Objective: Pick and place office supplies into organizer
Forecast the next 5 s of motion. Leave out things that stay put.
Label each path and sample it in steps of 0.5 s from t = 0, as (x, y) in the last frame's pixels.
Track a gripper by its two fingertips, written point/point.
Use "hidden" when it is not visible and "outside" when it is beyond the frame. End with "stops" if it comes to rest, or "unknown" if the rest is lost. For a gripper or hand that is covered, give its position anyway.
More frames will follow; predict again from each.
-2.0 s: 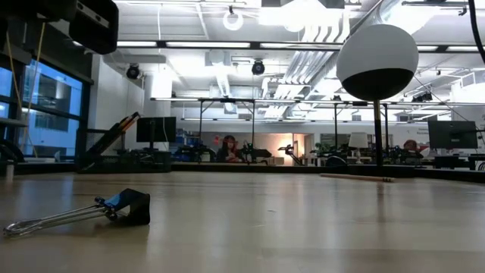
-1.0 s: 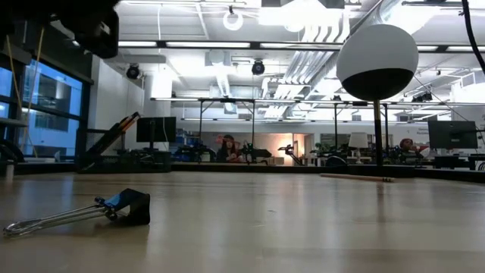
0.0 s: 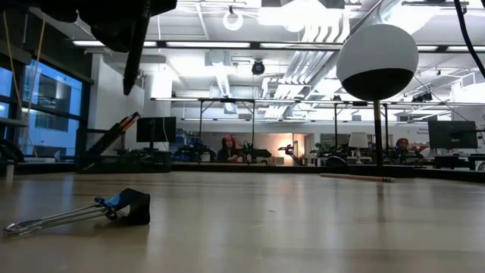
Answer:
black pen: (139, 36) (137, 41) (170, 43) (159, 52) (143, 70) (137, 81) (136, 84) (133, 88) (136, 80) (139, 71) (141, 63)
robot's left gripper: outside (169, 8)/(168, 6) (190, 39)/(190, 38) (168, 46)/(168, 46) (156, 74)/(156, 74) (148, 83)/(148, 83) (145, 86)/(145, 86) (145, 89)/(145, 89) (146, 87)/(147, 87) (142, 52)/(142, 51) (143, 23)/(143, 22)
robot's right gripper: outside outside outside outside (206, 92)/(211, 90) (184, 142)/(187, 142) (195, 120)/(195, 120) (195, 117)/(195, 117) (197, 122)/(197, 122) (198, 123)/(198, 123) (196, 115)/(196, 115)

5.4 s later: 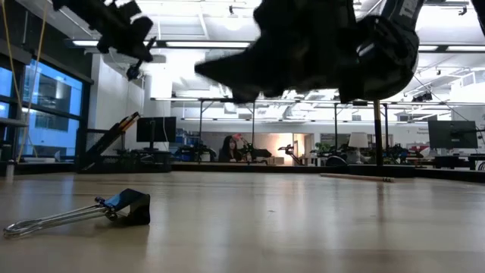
black pen: (143, 56) (135, 71) (128, 88) (124, 105) (128, 106) (126, 113) (117, 123) (102, 140) stops
robot's left gripper: (151, 60)/(152, 60) (147, 75)/(148, 75) (137, 90)/(138, 90) (133, 109)/(134, 109) (137, 108)/(138, 109) (135, 115)/(137, 116) (134, 116)/(136, 118) (135, 112)/(139, 114) (141, 93)/(141, 93) (164, 45)/(164, 45) (181, 4)/(181, 4)
robot's right gripper: (196, 68)/(195, 68) (217, 103)/(217, 103) (223, 107)/(222, 108) (224, 109)/(224, 109) (225, 110)/(225, 110) (226, 109)/(225, 109) (226, 109)/(225, 109) (226, 109)/(225, 109) (227, 113)/(226, 113) (222, 97)/(221, 98) (225, 91)/(219, 100)

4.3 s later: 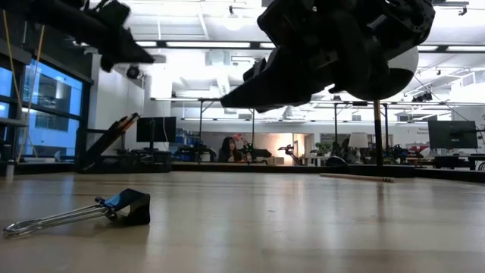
large binder clip: (88, 212) (88, 212) (88, 212) (88, 212) (88, 212) (84, 214) (76, 211) (71, 206) (94, 168) (110, 122) (121, 93)
robot's left gripper: (154, 63)/(154, 63) (183, 22)/(183, 22) outside outside (120, 2)/(120, 2) (128, 5)/(128, 5) outside outside outside outside outside
robot's right gripper: (222, 101)/(221, 101) (224, 94)/(220, 99) (193, 65)/(191, 78) (109, 129)/(115, 136) (118, 202)/(117, 194) (118, 215)/(117, 197) (113, 206)/(113, 194) (107, 198)/(111, 187) (111, 181)/(116, 175) (120, 68)/(128, 70) (117, 88)/(125, 90)

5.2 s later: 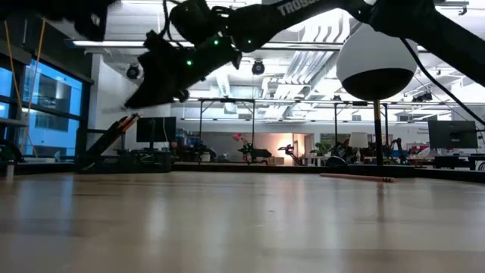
large binder clip: (123, 107) (132, 71) (141, 86) (139, 86) (134, 94) (124, 126) (120, 129) (114, 136) (111, 147) (108, 158) (106, 163)
robot's left gripper: outside (131, 72)/(128, 75) (136, 78)/(135, 94) (136, 93)/(136, 97) (136, 93)/(136, 93) (124, 128)/(124, 128) (117, 133)/(117, 133) (109, 138)/(109, 138) (95, 151)/(101, 155) (103, 147)/(112, 151) (147, 92)/(149, 87)
robot's right gripper: (126, 102)/(132, 104) (139, 66)/(144, 74) (145, 80)/(151, 88) (144, 79)/(150, 87) (143, 76)/(149, 85) (197, 65)/(201, 72) (226, 48)/(227, 54) (273, 63)/(274, 67) (331, 79)/(327, 88) (323, 95)/(325, 98) (309, 65)/(306, 79)

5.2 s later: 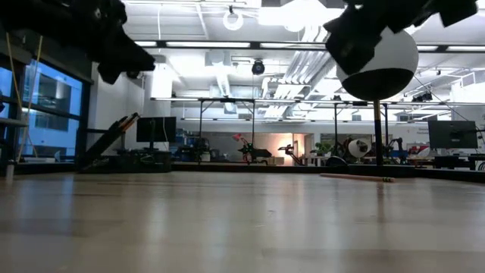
robot's left gripper: (155, 69)/(155, 64) (162, 51)/(161, 48) (158, 36)/(156, 33) (156, 25)/(153, 22) (152, 22)/(149, 18) outside outside outside stops
robot's right gripper: (338, 2)/(323, 27) (351, 121)/(354, 124) (366, 144)/(375, 144) (376, 155)/(383, 155) (390, 131)/(390, 134) outside outside outside outside outside (364, 148)/(363, 148)

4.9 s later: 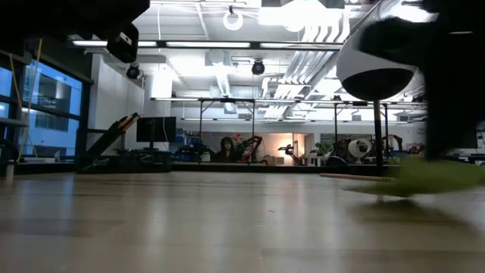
green sticky note pad: (424, 177) (249, 167) (192, 173) (170, 177) (170, 177) (169, 178) (169, 178) (168, 177) (166, 168) (163, 162) (160, 156)
robot's left gripper: (147, 1)/outside (146, 16)/(143, 13) (150, 24)/(146, 20) (161, 57)/(159, 55) (163, 111)/(160, 109) (172, 160)/(171, 164) (174, 162)/(176, 163) (170, 178)/(172, 180) (165, 176)/(165, 176) (177, 141)/(177, 141) (160, 139)/(160, 139)
robot's right gripper: (436, 161)/(434, 161) (220, 153)/(220, 153) (186, 142)/(186, 141) (229, 132)/(236, 130) (283, 110)/(284, 107) (326, 119)/(325, 107) (349, 144)/(351, 131) (358, 147)/(361, 135) (361, 150)/(364, 138) (363, 151)/(365, 139) (371, 152)/(373, 140)

